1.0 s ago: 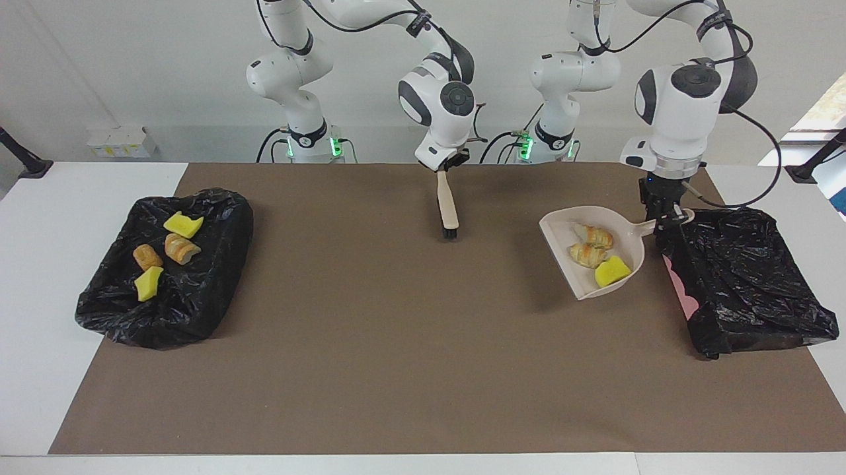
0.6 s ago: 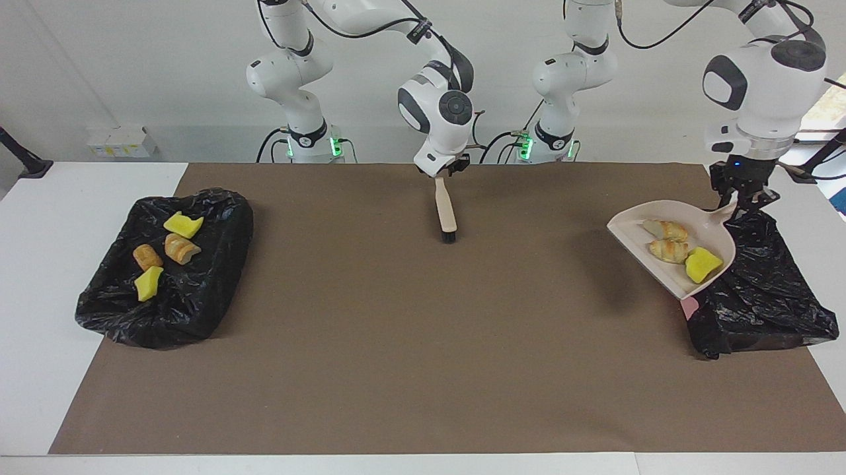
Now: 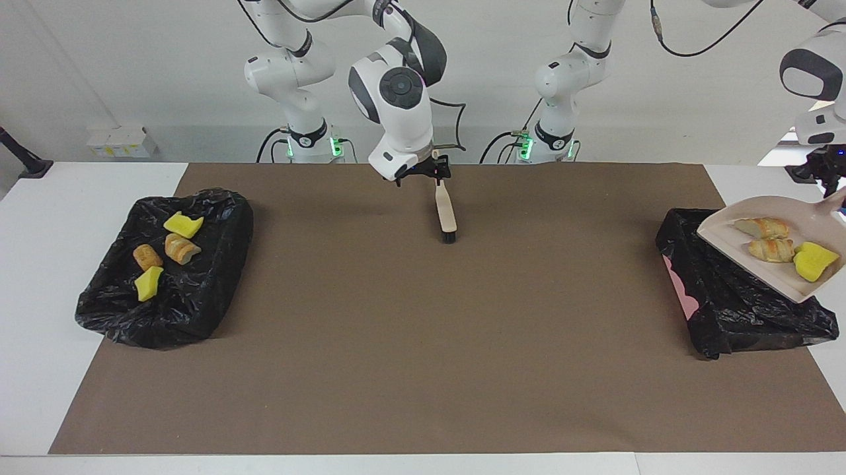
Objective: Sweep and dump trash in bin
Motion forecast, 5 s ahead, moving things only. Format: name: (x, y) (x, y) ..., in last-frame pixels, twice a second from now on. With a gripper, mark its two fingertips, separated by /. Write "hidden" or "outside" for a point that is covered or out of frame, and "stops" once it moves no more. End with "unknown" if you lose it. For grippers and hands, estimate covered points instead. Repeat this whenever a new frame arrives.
beige dustpan: (780, 243) (804, 237) (819, 226) (819, 214) (776, 223) (699, 251) (624, 275) (559, 293) (508, 310) (479, 324) (461, 329)
small croissant: (763, 227) (761, 226) (736, 239) (714, 252) stops
small croissant: (772, 249) (781, 245) (757, 263) (731, 282) stops
yellow sponge piece: (814, 261) (822, 258) (802, 256) (767, 251) (752, 247) stops
robot's left gripper: (831, 196)/outside outside outside outside outside (750, 199)/(763, 207) (655, 221)/(668, 227) (558, 231)/(571, 233) (489, 254)/(502, 253) (463, 268)/(475, 267) (451, 277)/(463, 277)
robot's right gripper: (400, 184)/(436, 183) (335, 196)/(377, 191) (252, 195)/(299, 191) (194, 197)/(242, 199) (172, 179)/(220, 183) (177, 174)/(224, 179) (184, 174)/(231, 178) stops

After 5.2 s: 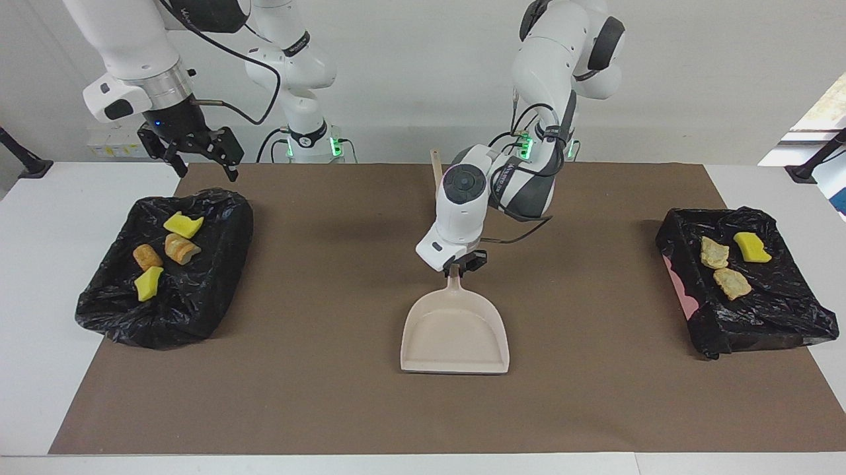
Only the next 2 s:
robot's left gripper: (448, 274)/(460, 274) (438, 272)/(471, 272) (487, 246)/(527, 247) (570, 209)/(614, 212) (648, 160)/(697, 164)

